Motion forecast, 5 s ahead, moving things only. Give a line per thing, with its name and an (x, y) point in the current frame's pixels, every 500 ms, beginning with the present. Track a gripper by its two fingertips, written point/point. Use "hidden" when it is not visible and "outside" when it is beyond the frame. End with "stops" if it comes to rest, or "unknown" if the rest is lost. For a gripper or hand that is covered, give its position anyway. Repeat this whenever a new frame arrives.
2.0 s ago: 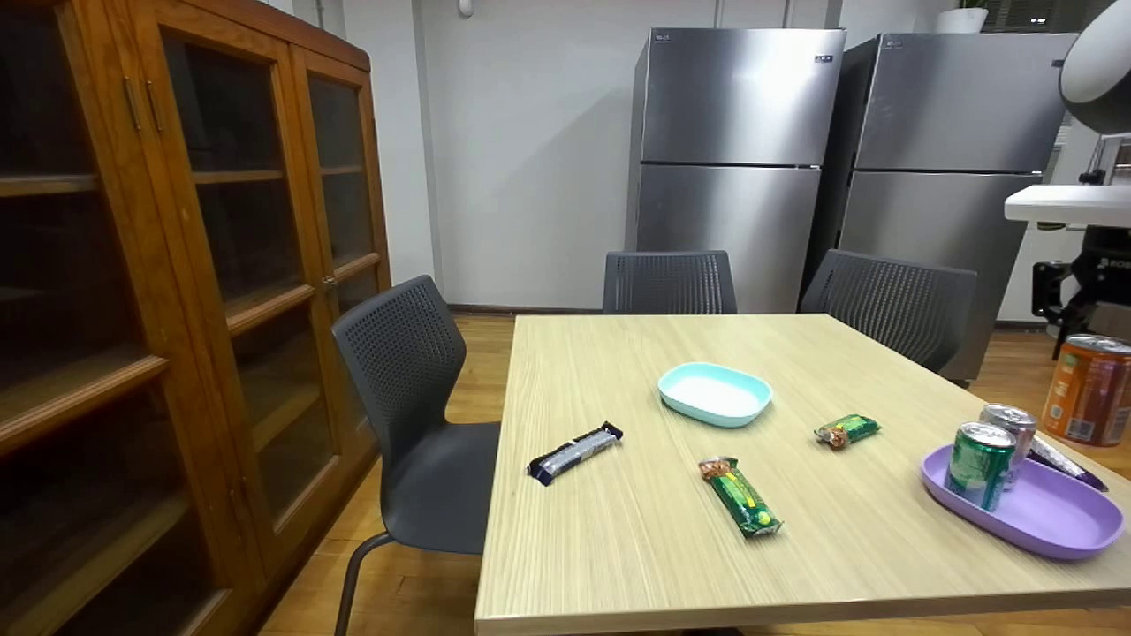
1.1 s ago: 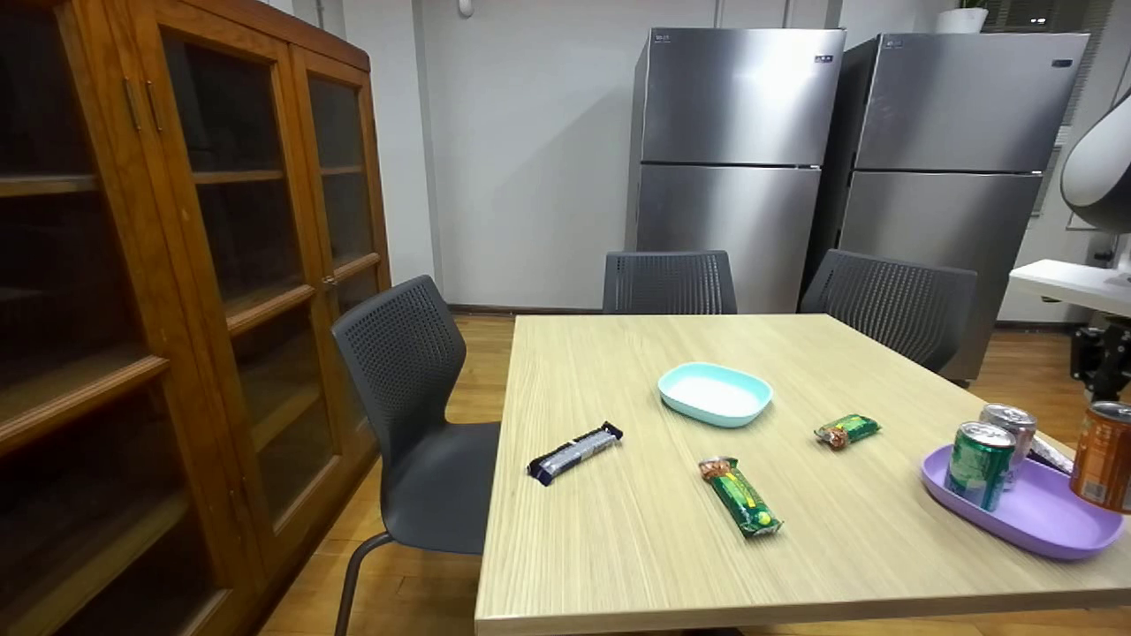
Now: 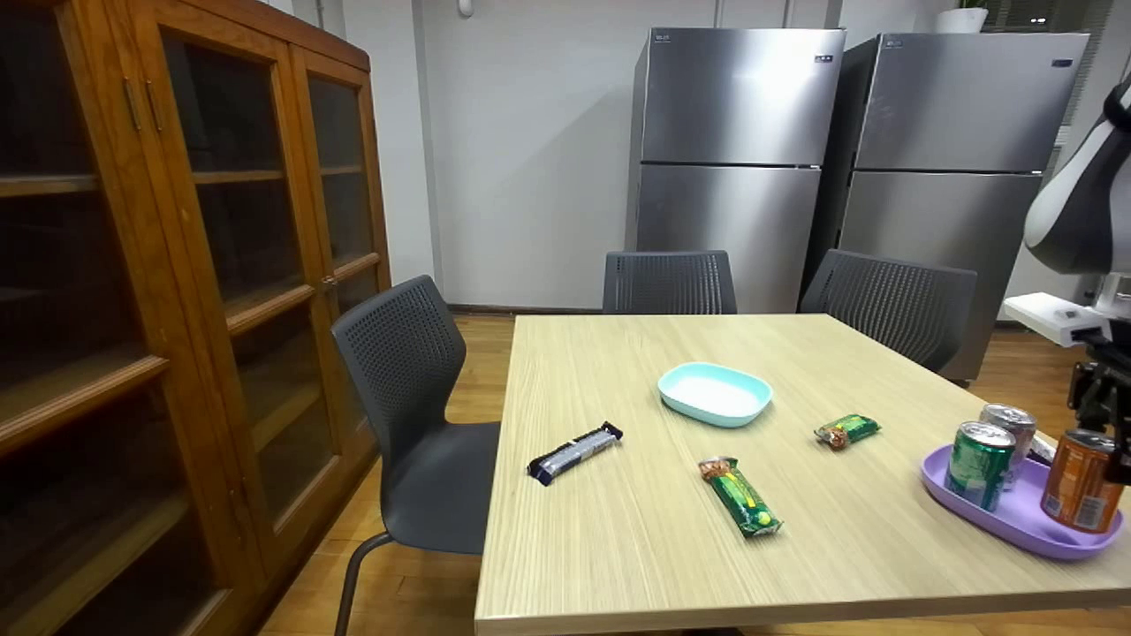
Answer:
orange soda can: (1085, 481) (1074, 486) (1065, 489) stops
gripper: (1121, 482)/(1085, 454) (1106, 487)/(1077, 461) (1095, 489)/(1069, 463) (1098, 477)/(1061, 439) (1085, 436)/(1051, 399) (1032, 388)/(999, 352) (960, 371)/(916, 337) (887, 359)/(832, 332) (813, 359)/(753, 338) (743, 370)/(682, 355) (694, 390)/(630, 383)

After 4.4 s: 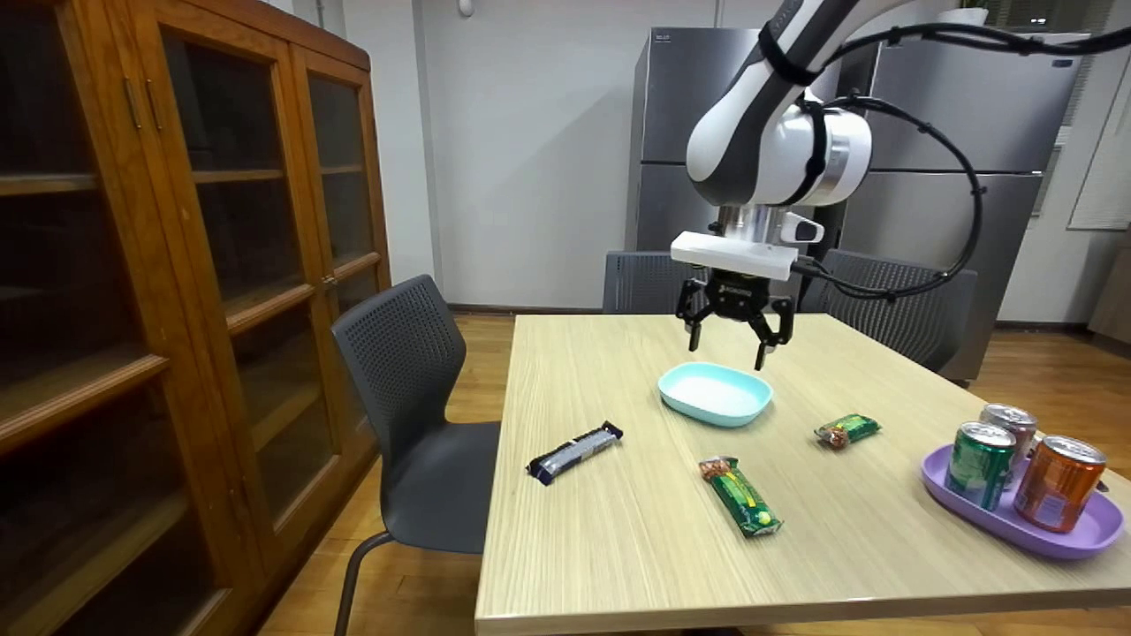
black and silver snack bar: (574, 452) (574, 452) (574, 452) (574, 452) (574, 452) (574, 452) (566, 447) (563, 427) (577, 397) (616, 378) (655, 372)
gripper: (757, 367)/(696, 351) (701, 385)/(637, 377) (666, 407)/(602, 402) (629, 430)/(567, 424) (610, 452)/(553, 440) (602, 456)/(551, 441) (584, 451)/(553, 441) (571, 430)/(559, 425) (587, 394)/(575, 390) (627, 377)/(615, 373) (667, 373)/(655, 370)

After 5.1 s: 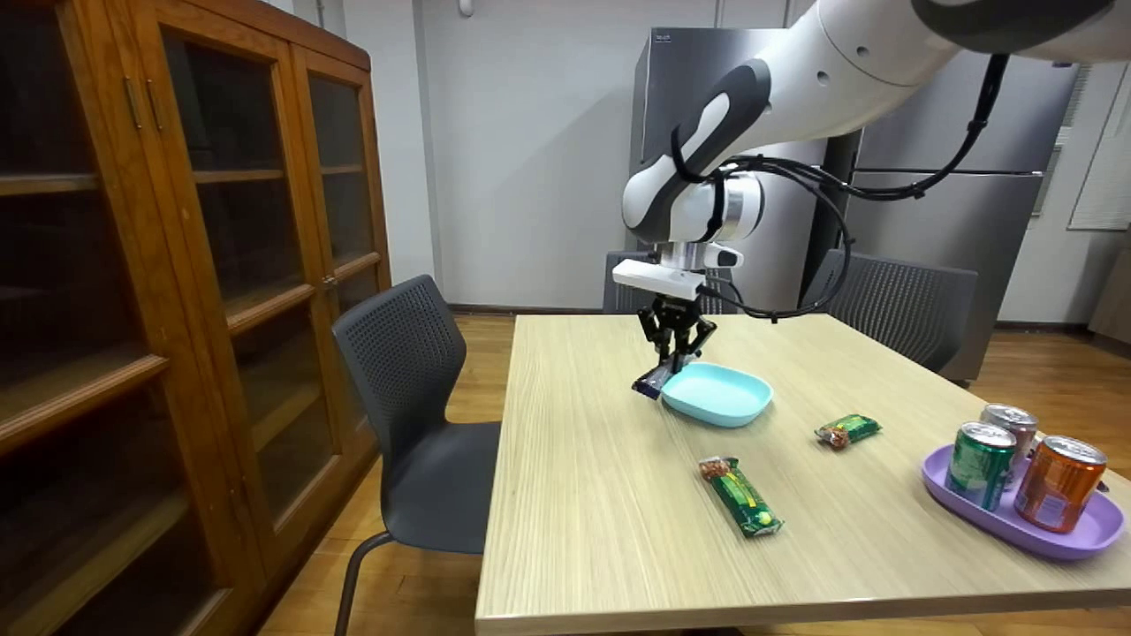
black and silver snack bar: (664, 371) (683, 369) (686, 373) (687, 377) (689, 381) (691, 387) stops
gripper: (676, 372)/(663, 368) (697, 370)/(685, 366) (696, 373)/(685, 370) (699, 376)/(688, 372) (701, 382)/(690, 378) (708, 381)/(680, 371) (710, 364)/(668, 352) (706, 352)/(662, 343) (703, 350)/(655, 343) (720, 349)/(666, 347) (754, 371)/(691, 372)

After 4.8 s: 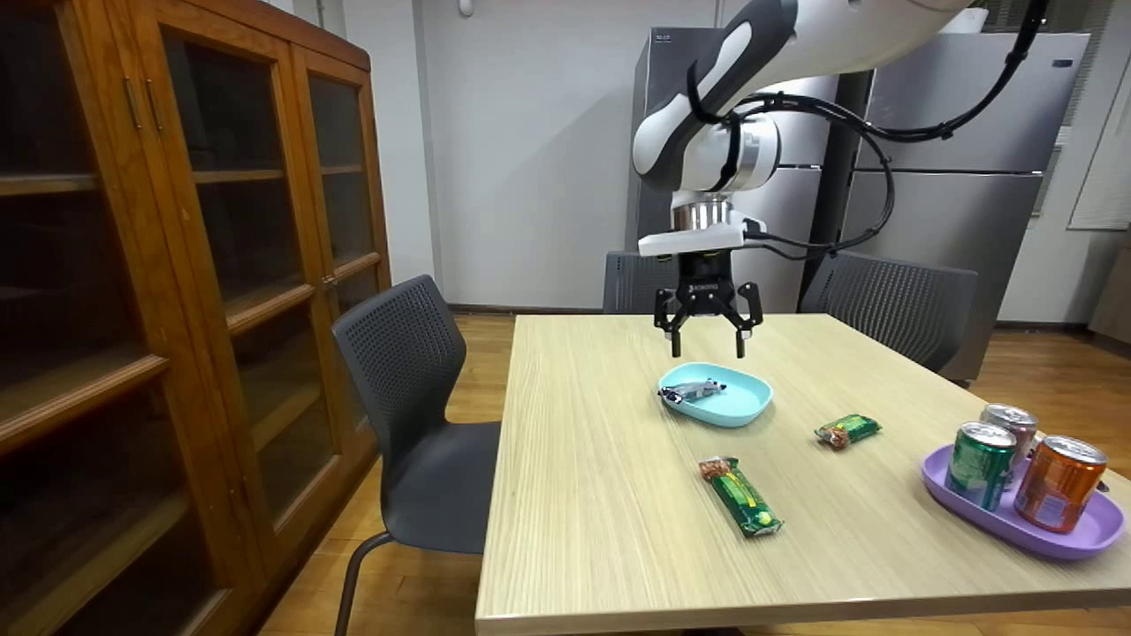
long green granola bar: (740, 496) (740, 496) (740, 496) (740, 496) (740, 496) (740, 496) (740, 496) (740, 496) (741, 496) (740, 485) (735, 452)
gripper: (740, 358)/(680, 358) (780, 396)/(711, 399) (815, 437)/(741, 445) (817, 460)/(746, 473) (801, 468)/(733, 481) (798, 472)/(732, 485) (777, 469)/(713, 481) (773, 485)/(710, 497) (766, 487)/(709, 498) (751, 496)/(726, 501) (744, 459)/(719, 463)

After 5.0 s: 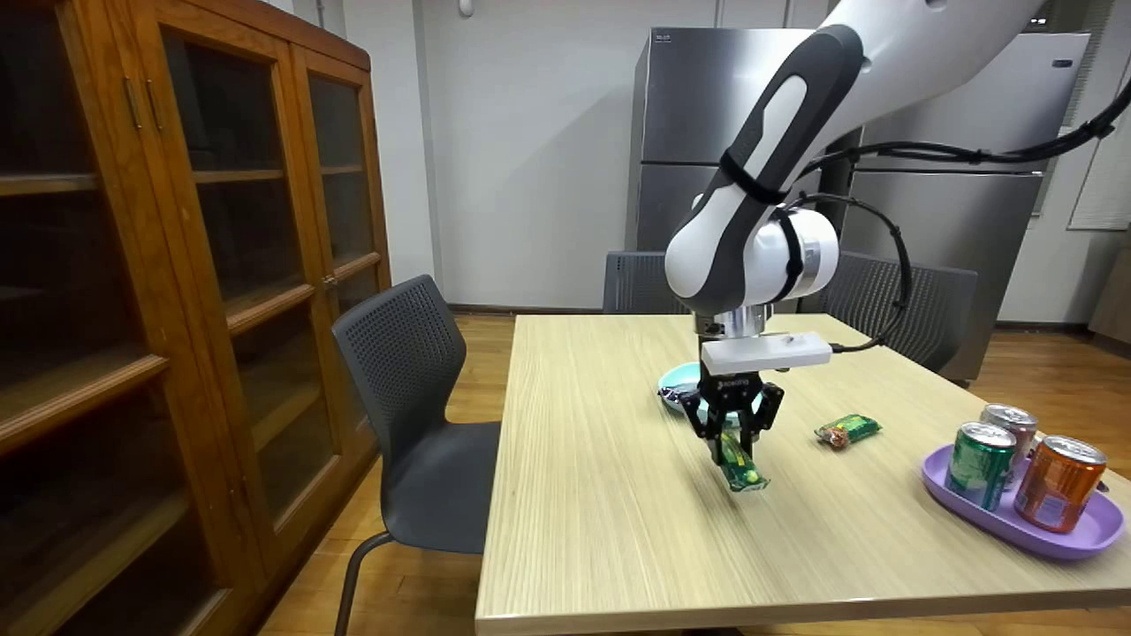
long green granola bar: (735, 452) (735, 423) (732, 399) (721, 392) (715, 385) (717, 385) (728, 399) stops
gripper: (744, 459)/(719, 463) (747, 423)/(722, 426) (742, 405)/(718, 406) (733, 400)/(710, 398) (729, 394)/(708, 389) (727, 388)/(707, 382) (733, 389)/(697, 378) (729, 387)/(682, 373) (729, 397)/(678, 386) (763, 401)/(704, 396) (826, 401)/(762, 398)

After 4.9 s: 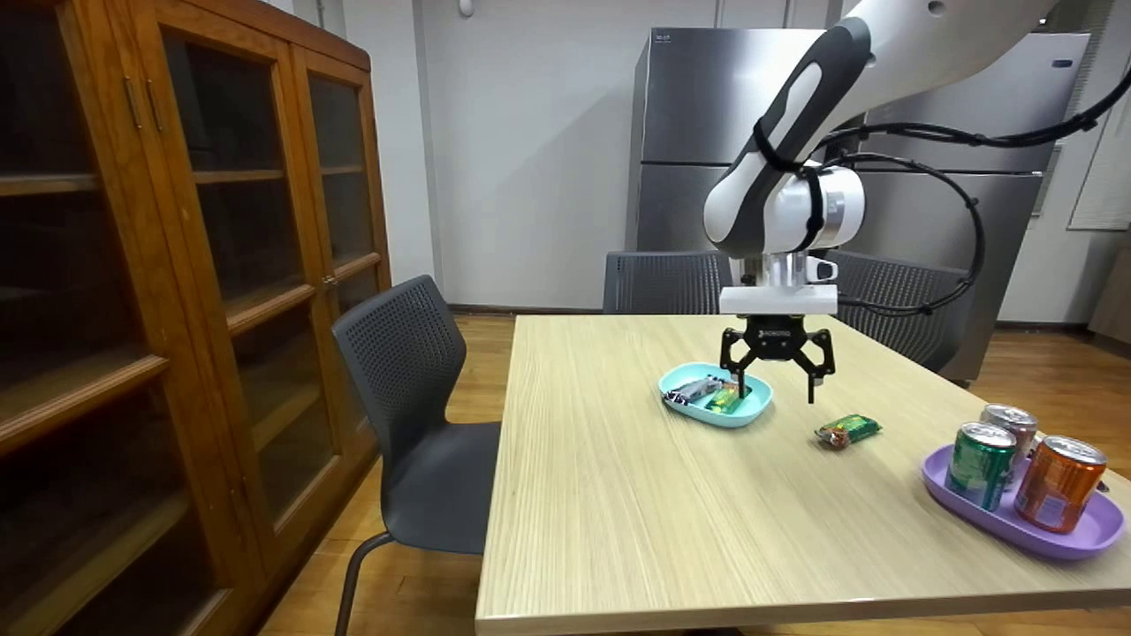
short green granola bar: (846, 431) (846, 431) (846, 431) (846, 431) (846, 431) (841, 422) (836, 414) (820, 404) (784, 390) (753, 380) (739, 379)
gripper: (808, 400)/(745, 397) (873, 405)/(806, 399) (894, 406)/(828, 396) (886, 425)/(822, 411) (880, 429)/(820, 413) (871, 433)/(817, 418) (855, 432)/(831, 425) (840, 406)/(818, 400) (804, 390)/(783, 384) (762, 385)/(742, 380) (751, 384)/(731, 380)

